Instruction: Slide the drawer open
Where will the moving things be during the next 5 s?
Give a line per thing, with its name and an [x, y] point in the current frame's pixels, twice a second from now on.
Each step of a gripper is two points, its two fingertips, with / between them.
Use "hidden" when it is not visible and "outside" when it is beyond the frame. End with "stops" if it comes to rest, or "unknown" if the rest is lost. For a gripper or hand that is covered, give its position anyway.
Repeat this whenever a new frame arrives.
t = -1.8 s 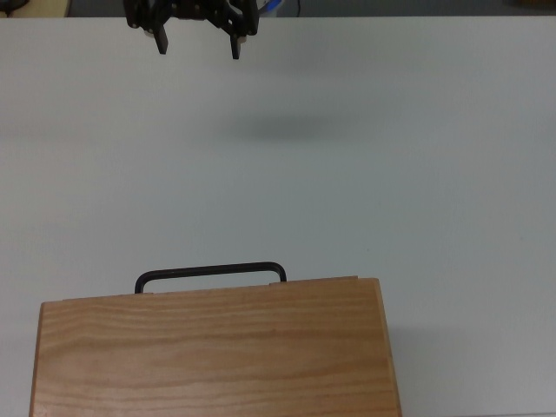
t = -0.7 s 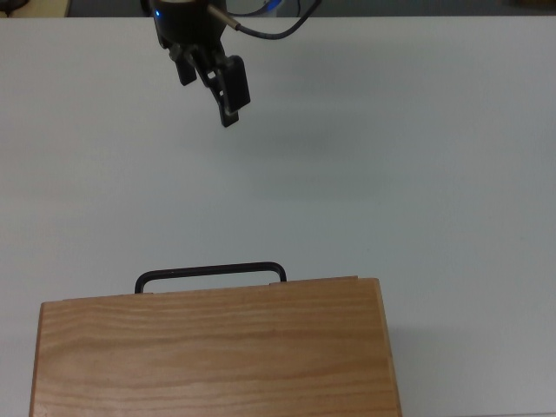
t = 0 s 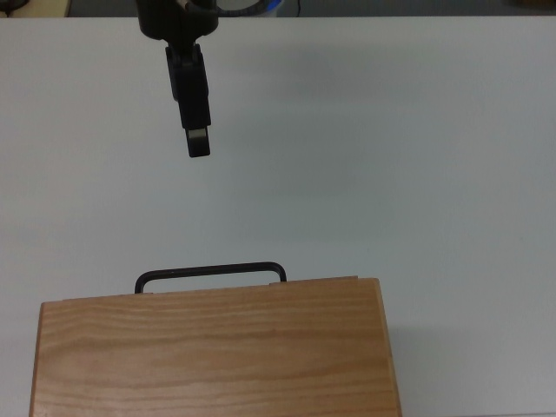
wooden drawer with black handle: [216, 382] [216, 382] [216, 382] [216, 382] [216, 382] [216, 382] [216, 376] [216, 355] [215, 324] [215, 301] [214, 284]
gripper: [192, 118]/[198, 154] [191, 179]/[186, 213] [197, 217]/[191, 248] [212, 248]/[208, 277] [212, 261]/[209, 280] [211, 280]/[210, 286] [211, 280]/[210, 285] [211, 257]/[210, 262] [211, 224]/[210, 229] [212, 200]/[211, 205] [213, 181]/[213, 186]

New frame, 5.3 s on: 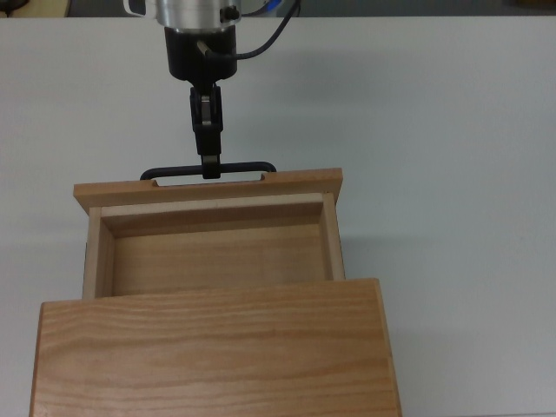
wooden drawer with black handle: [214, 276] [213, 250] [213, 235] [212, 217] stops
gripper: [212, 173]/[212, 178] [212, 157]/[212, 163] [211, 143]/[211, 149] [207, 113]/[207, 121] [201, 96]/[201, 104] [196, 58]/[200, 92] [184, 4]/[218, 50] [172, 8]/[230, 38] [168, 13]/[235, 21] [171, 14]/[239, 20] [176, 16]/[243, 20]

